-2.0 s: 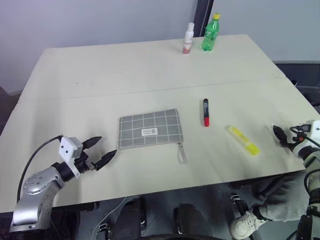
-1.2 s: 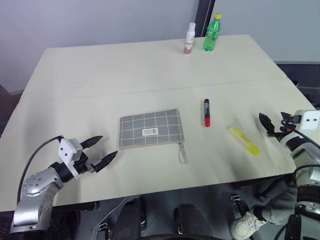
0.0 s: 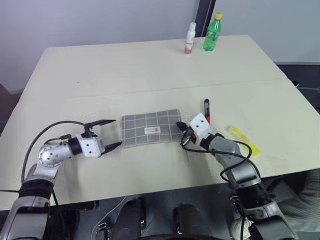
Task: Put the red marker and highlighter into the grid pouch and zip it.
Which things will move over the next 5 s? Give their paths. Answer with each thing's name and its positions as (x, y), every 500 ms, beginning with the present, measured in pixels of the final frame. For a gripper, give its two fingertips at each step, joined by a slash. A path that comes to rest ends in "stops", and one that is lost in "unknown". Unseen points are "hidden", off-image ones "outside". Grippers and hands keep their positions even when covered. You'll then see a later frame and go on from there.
gray grid pouch: (153, 128) (151, 127) (154, 126) (152, 124) (146, 116) (148, 114) (150, 113) (158, 111) (158, 111) (161, 112) (164, 113)
left gripper: (116, 120)/(122, 142) (117, 121)/(121, 143) (134, 125)/(133, 143) (134, 130)/(131, 135) (130, 127)/(130, 132) (132, 126)/(133, 131) (135, 125)/(135, 130) (143, 121)/(145, 126) (144, 122)/(145, 127) (145, 122)/(146, 126) (148, 122)/(149, 126)
right gripper: (177, 124)/(178, 122) (176, 124)/(178, 122) (175, 125)/(177, 124) (174, 126)/(178, 121) (174, 135)/(190, 124) (170, 131)/(181, 125) (166, 125)/(169, 122) (140, 131)/(142, 128) (170, 151)/(179, 130) (204, 146)/(216, 134) (241, 149)/(253, 144)

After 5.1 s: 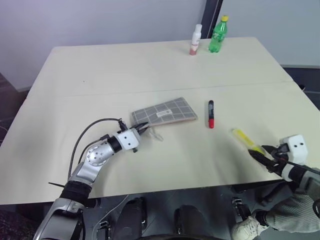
red-capped marker: (210, 114) (210, 114) (210, 114) (210, 114) (210, 114) (210, 114) (210, 114) (210, 114) (210, 114) (206, 116) (202, 120)
yellow highlighter: (249, 143) (214, 125) (197, 127) (195, 125) (192, 123) (183, 124) hidden hidden hidden hidden hidden
left gripper: (149, 122)/(149, 127) (149, 122)/(150, 127) (152, 123)/(151, 127) (152, 123)/(152, 127) (153, 124)/(153, 128) (153, 123)/(152, 128) (148, 120)/(147, 125) (143, 120)/(142, 125) (143, 117)/(142, 121) (145, 117)/(144, 122) (147, 118)/(147, 123)
right gripper: (248, 149)/(261, 145) (218, 136)/(225, 128) (201, 136)/(206, 129) (197, 133)/(202, 125) (193, 129)/(196, 120) (182, 129)/(185, 117) (166, 131)/(176, 107) (196, 124)/(212, 109) (202, 112)/(215, 109) (201, 119)/(209, 115) (201, 123)/(205, 119)

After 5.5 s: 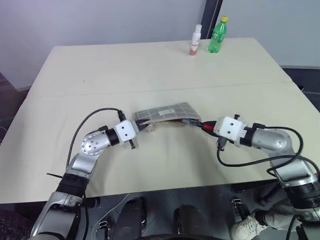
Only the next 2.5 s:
gray grid pouch: (168, 114) (172, 117) (176, 119) (180, 118) (185, 118) (187, 118)
left gripper: (150, 119)/(149, 125) (155, 121)/(154, 126) (158, 121)/(158, 126) (162, 120)/(161, 125) (167, 119)/(166, 124) (169, 119)/(167, 125)
right gripper: (200, 127)/(202, 122) (189, 130)/(192, 117) (179, 136)/(186, 114) (174, 142)/(179, 128) (166, 132)/(169, 126) (170, 130)/(173, 127)

